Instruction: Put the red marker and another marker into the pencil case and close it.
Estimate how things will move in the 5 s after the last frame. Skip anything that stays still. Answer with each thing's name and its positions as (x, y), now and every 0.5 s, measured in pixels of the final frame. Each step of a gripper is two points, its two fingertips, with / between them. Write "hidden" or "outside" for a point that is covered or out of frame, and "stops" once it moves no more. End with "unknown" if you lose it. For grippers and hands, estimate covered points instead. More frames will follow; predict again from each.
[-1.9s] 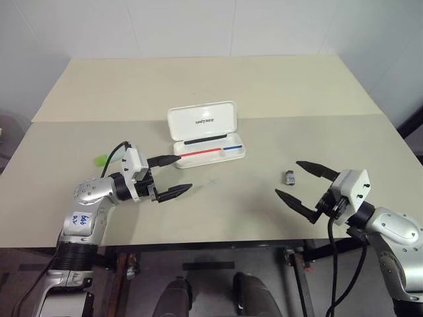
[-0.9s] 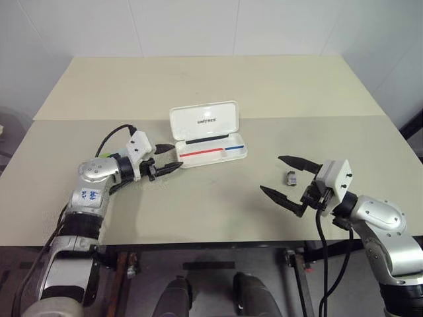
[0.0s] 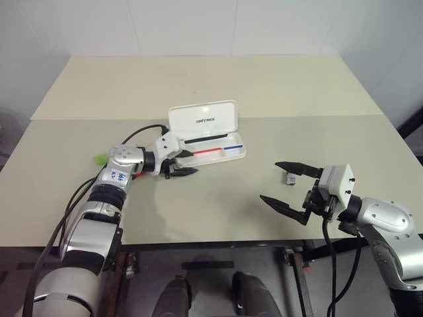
white pencil case: (207, 134) (207, 134) (209, 138) (211, 156) (211, 161) (211, 165) stops
red-capped black marker: (128, 183) (128, 183) (128, 183) hidden hidden (128, 186) (130, 189) (132, 193) (129, 190) (130, 191) (149, 185)
left gripper: (194, 155)/(198, 170) (199, 158)/(202, 172) (199, 165)/(201, 171) (198, 183)/(199, 191) (201, 189)/(202, 205) (204, 193)/(205, 215) (174, 182)/(181, 204) (144, 172)/(158, 193) (123, 178)/(139, 194) (125, 190)/(135, 199) (146, 185)/(150, 192)
right gripper: (274, 164)/(260, 195) (276, 154)/(259, 188) (277, 149)/(260, 182) (270, 150)/(254, 183) (266, 149)/(251, 183) (260, 151)/(247, 184) (253, 156)/(245, 193) (245, 160)/(243, 201) (245, 163)/(244, 202) (245, 161)/(242, 200) (244, 161)/(240, 200)

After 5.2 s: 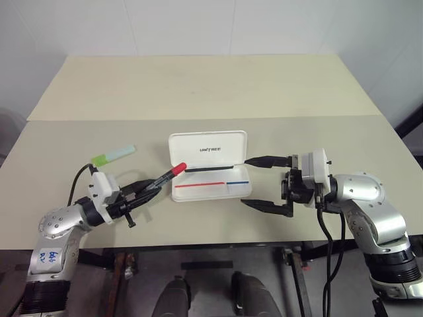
red-capped black marker: (162, 180) (196, 170) (214, 171) stops
left gripper: (157, 180)/(162, 188) (192, 166)/(195, 175) (211, 164)/(214, 180) (211, 159)/(215, 189) (186, 158)/(196, 188) (132, 157)/(149, 182) (110, 149)/(128, 170) (111, 144)/(129, 161) (109, 146)/(130, 159) (111, 149)/(127, 159) (118, 153)/(131, 164)
right gripper: (244, 162)/(240, 200) (249, 164)/(241, 201) (260, 163)/(247, 199) (259, 161)/(246, 198) (250, 162)/(240, 199) (241, 164)/(233, 201) (243, 163)/(235, 200) (249, 163)/(239, 199) (254, 163)/(243, 199) stops

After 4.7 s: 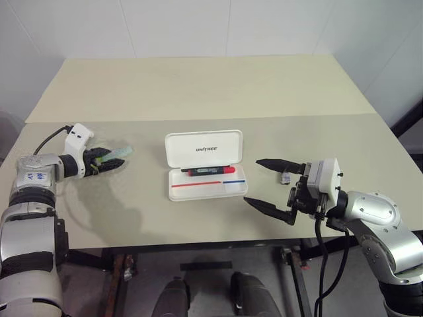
green highlighter: (111, 156) (113, 156) (115, 157) (116, 159) (117, 162) (117, 164) (133, 165) (158, 166) (183, 170) (197, 181) (201, 187)
left gripper: (112, 151)/(125, 160) (122, 154)/(135, 166) (133, 156)/(145, 171) (125, 155)/(138, 172) (103, 153)/(120, 170) (108, 162)/(120, 173) (125, 165)/(133, 175) (149, 165)/(155, 177) (173, 168)/(177, 181) (188, 178)/(191, 190) (193, 182)/(193, 198)

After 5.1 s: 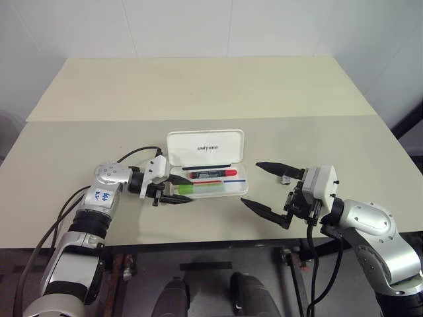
left gripper: (193, 183)/(193, 200) (197, 176)/(197, 202) (202, 180)/(200, 210) (201, 182)/(201, 212) (200, 183)/(200, 212) (199, 183)/(199, 212) (198, 185)/(196, 214) (198, 188)/(193, 220) (199, 186)/(194, 219) (203, 177)/(200, 211) (206, 168)/(205, 203)
right gripper: (256, 164)/(240, 198) (255, 162)/(239, 196) (253, 162)/(238, 196) (251, 163)/(235, 197) (250, 163)/(234, 196) (250, 161)/(234, 195) (249, 160)/(233, 194) (255, 160)/(235, 185) (272, 160)/(247, 174) (279, 166)/(256, 178) (286, 173)/(265, 181)

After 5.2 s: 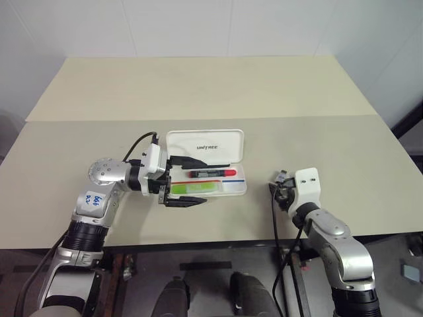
small gray eraser: (281, 177) (278, 175) (277, 173) (275, 173) (274, 174) (273, 173) (273, 172) (262, 166) (244, 174) (235, 178) (231, 184)
left gripper: (208, 164)/(208, 200) (208, 163)/(208, 199) (208, 163)/(208, 200) (208, 164)/(208, 200) (208, 164)/(208, 200) (206, 165)/(207, 201) (206, 165)/(206, 201) (205, 164)/(205, 200) (182, 170)/(183, 203) (181, 174)/(182, 206) (181, 177)/(182, 209)
right gripper: (288, 176)/(268, 183) (287, 177)/(274, 180) (285, 175)/(273, 178) (281, 169)/(265, 172) (278, 163)/(257, 165) (278, 167)/(262, 172) (277, 167)/(267, 172) (266, 164)/(258, 168) (242, 170)/(239, 179) (233, 173)/(231, 182) (226, 172)/(225, 189)

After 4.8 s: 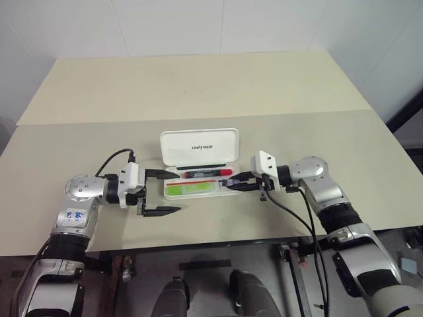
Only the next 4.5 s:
white pencil case: (201, 164) (201, 164) (201, 164) (203, 164) (205, 163) (211, 165) (213, 174) (212, 183) (214, 185) (215, 186)
red-capped black marker: (208, 174) (208, 174) (208, 174) (209, 173) (211, 173) (216, 171) (216, 173) (215, 174) hidden hidden
green highlighter: (190, 189) (190, 189) (190, 189) (192, 188) (194, 188) (198, 186) (200, 190) (201, 194) hidden hidden
small gray eraser: (231, 183) (231, 186) (232, 186) (233, 186) (235, 186) (239, 187) (242, 188) (242, 188) hidden hidden
left gripper: (180, 176)/(182, 209) (182, 178)/(183, 211) (175, 172)/(179, 203) (164, 171)/(166, 184) (156, 158)/(158, 161) (168, 141)/(170, 144) (184, 145)/(185, 148) (194, 159)/(196, 162) (203, 174)/(204, 177) (209, 187)/(210, 190)
right gripper: (229, 178)/(227, 187) (221, 163)/(222, 192) (249, 162)/(243, 196) (258, 161)/(252, 194) (265, 165)/(259, 197) (264, 167)/(257, 199) (260, 159)/(250, 192) (259, 155)/(247, 187) stops

